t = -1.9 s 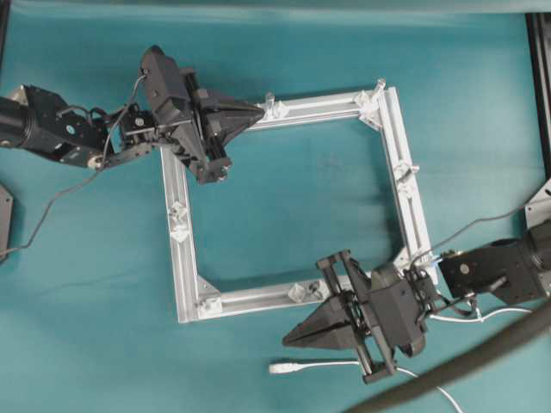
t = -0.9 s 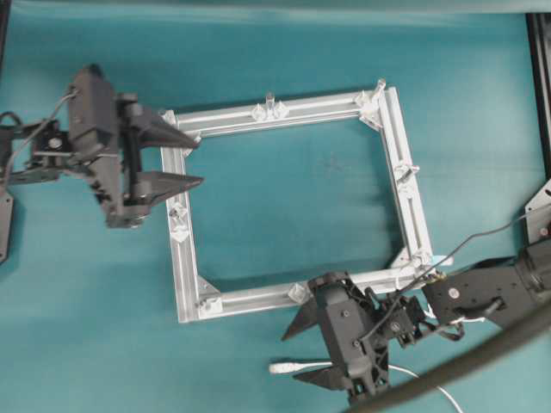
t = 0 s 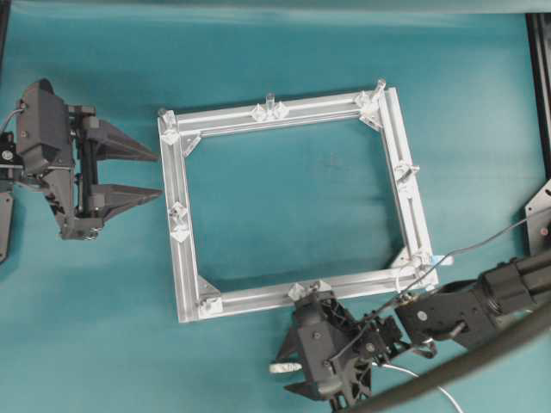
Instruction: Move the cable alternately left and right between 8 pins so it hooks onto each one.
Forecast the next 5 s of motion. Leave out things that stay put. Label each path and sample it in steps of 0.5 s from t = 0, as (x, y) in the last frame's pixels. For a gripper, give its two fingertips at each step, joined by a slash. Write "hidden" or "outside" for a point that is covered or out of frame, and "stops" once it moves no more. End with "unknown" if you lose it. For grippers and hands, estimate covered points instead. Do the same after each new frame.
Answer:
white cable: (436, 343) (437, 342) (443, 334) (443, 330) (431, 332) (413, 330) (391, 327) (368, 323) (359, 316) (349, 306) (337, 297)
left gripper: (158, 158)/(163, 193) (158, 170)/(160, 205) (158, 172)/(160, 207) (143, 176)/(143, 212) (105, 183)/(103, 221) (89, 188)/(85, 225) (86, 191)/(82, 226) (84, 194)/(79, 228) (78, 195)/(74, 230) (74, 195)/(69, 231) (70, 195)/(65, 231)
right gripper: (275, 359)/(283, 388) (283, 359)/(287, 372) (310, 294)/(313, 307) (313, 263)/(316, 275) (280, 283)/(282, 294) (243, 300)/(243, 310) (203, 315)/(200, 325) (164, 330)/(158, 339) (166, 269)/(160, 276) (174, 230)/(167, 235) (180, 189)/(171, 193)

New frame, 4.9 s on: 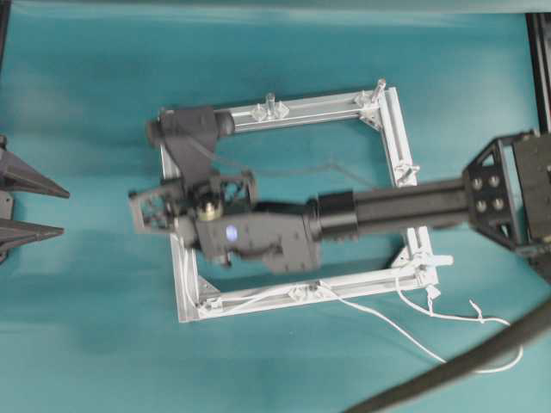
white cable: (340, 299) (323, 290) (297, 272) (295, 271) (293, 268) (291, 263) (287, 252) (284, 245) (280, 237) (279, 228) (278, 225)
right gripper: (182, 198)/(172, 201) (172, 152)/(164, 157) (171, 105)/(162, 109) (175, 103)/(165, 105) (184, 109)/(174, 109) (201, 116)/(191, 115) (241, 130)/(233, 127) (255, 133)/(248, 134) (269, 135)/(263, 141) (311, 130)/(305, 138) (319, 119)/(315, 130)

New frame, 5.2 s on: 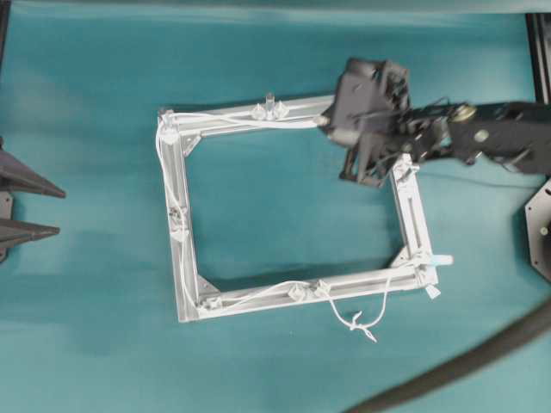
white cable: (278, 224) (278, 220) (278, 218) (278, 215) (277, 213) (277, 206) (276, 199) stops
right gripper: (323, 115)/(319, 127) (331, 120)/(329, 132) (344, 116)/(343, 129) (346, 106)/(345, 119) (348, 95)/(348, 108) (356, 68)/(355, 81) (379, 60)/(377, 73) (401, 77)/(398, 90) (402, 100)/(400, 109) (398, 124)/(397, 128) (405, 111)/(400, 130)

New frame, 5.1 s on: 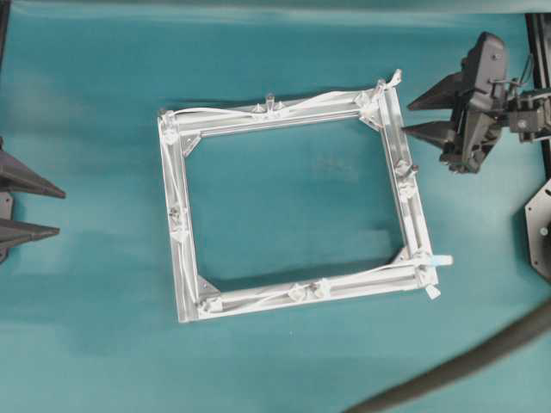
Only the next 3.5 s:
right gripper: (407, 107)/(401, 129) (411, 115)/(406, 140) (432, 126)/(428, 153) (446, 158)/(444, 183) (455, 179)/(454, 203) (460, 183)/(459, 207) (463, 185)/(463, 210) (465, 180)/(463, 204)

